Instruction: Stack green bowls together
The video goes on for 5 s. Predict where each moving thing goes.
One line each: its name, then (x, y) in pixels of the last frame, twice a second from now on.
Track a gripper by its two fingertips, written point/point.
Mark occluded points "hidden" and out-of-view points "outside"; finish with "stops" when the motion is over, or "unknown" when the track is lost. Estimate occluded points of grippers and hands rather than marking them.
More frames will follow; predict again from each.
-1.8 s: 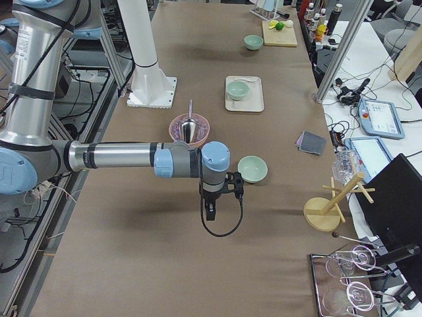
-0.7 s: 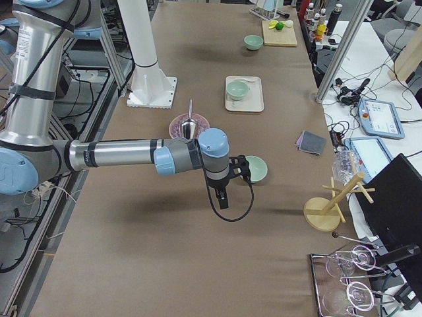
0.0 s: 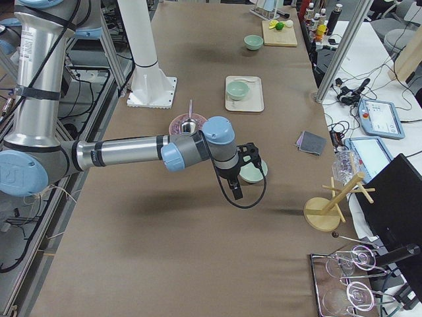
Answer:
green bowl: (253, 42) (253, 42) (253, 42) (253, 42) (253, 42) (253, 42) (253, 43) (252, 46) (251, 53) (249, 59) (245, 68)
robot's left gripper: outside outside/(255, 1) (259, 10)/(255, 16) (255, 23)/(253, 29) (254, 30)/(251, 36) (255, 35)/(253, 40) (255, 38)/(254, 40) (255, 39)/(254, 40) (255, 40)/(255, 40) (252, 47)/(252, 47) (242, 65)/(242, 65)
robot's right gripper: (231, 177)/(239, 197) (240, 177)/(248, 196) (247, 180)/(255, 198) (246, 177)/(252, 195) (246, 175)/(252, 193) (245, 175)/(252, 193) (246, 174)/(252, 192) (245, 175)/(251, 193) (245, 175)/(251, 193) (244, 177)/(250, 195) (243, 178)/(249, 196)

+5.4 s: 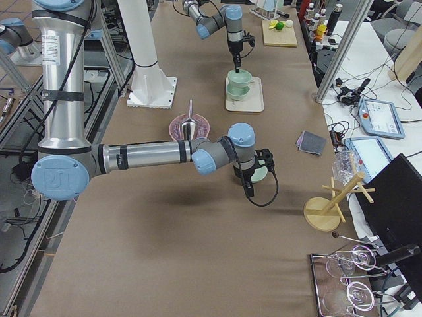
green bowl: (239, 78) (238, 83) (238, 85) stops
robot's left gripper: (236, 73)/(236, 74) (234, 78)/(234, 78) (235, 79)/(235, 80) (236, 82)/(236, 82) (236, 82)/(236, 83) (236, 82)/(236, 83) (236, 81)/(236, 83) (236, 69)/(238, 75) (245, 35)/(244, 43) outside/(250, 5) outside
robot's right gripper: (243, 177)/(249, 196) (244, 176)/(249, 195) (244, 176)/(249, 195) (244, 176)/(250, 194) (244, 176)/(250, 194) (244, 176)/(250, 194) (244, 175)/(249, 193) (243, 174)/(249, 192) (244, 170)/(249, 188) (243, 169)/(246, 186) (251, 169)/(253, 183)

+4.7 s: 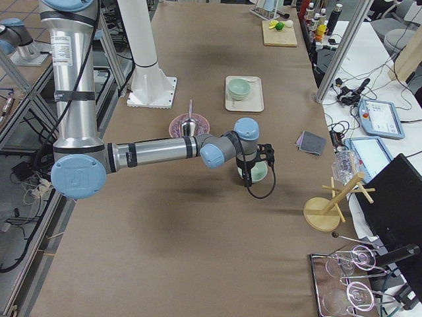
green bowl: (253, 169) (253, 169) (252, 169) (252, 169) (254, 161) (263, 135) (259, 100) (250, 87) (240, 83) (238, 84) (238, 85)
robot's right gripper: (244, 170)/(247, 186) (253, 171)/(254, 183) (251, 177)/(252, 187) (251, 181)/(251, 186) (254, 177)/(254, 178) (264, 146)/(264, 147) (256, 107)/(256, 108) (245, 87)/(244, 88) (237, 89)/(237, 89) (235, 90)/(234, 91) (235, 92)/(235, 93)

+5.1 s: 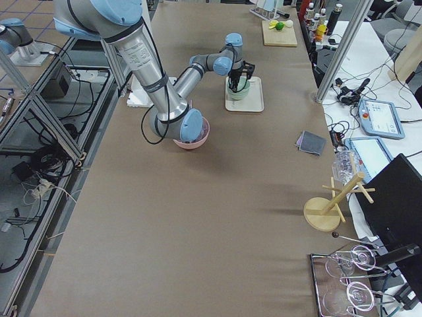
robot's right gripper: (235, 92)/(235, 93) (235, 92)/(235, 93) (236, 93)/(236, 93) (236, 92)/(236, 93) (240, 87)/(237, 94) (254, 91)/(251, 103) (259, 127)/(260, 141) (245, 175)/(250, 194) (216, 207)/(218, 229) (209, 213)/(209, 236) (210, 211)/(209, 233)

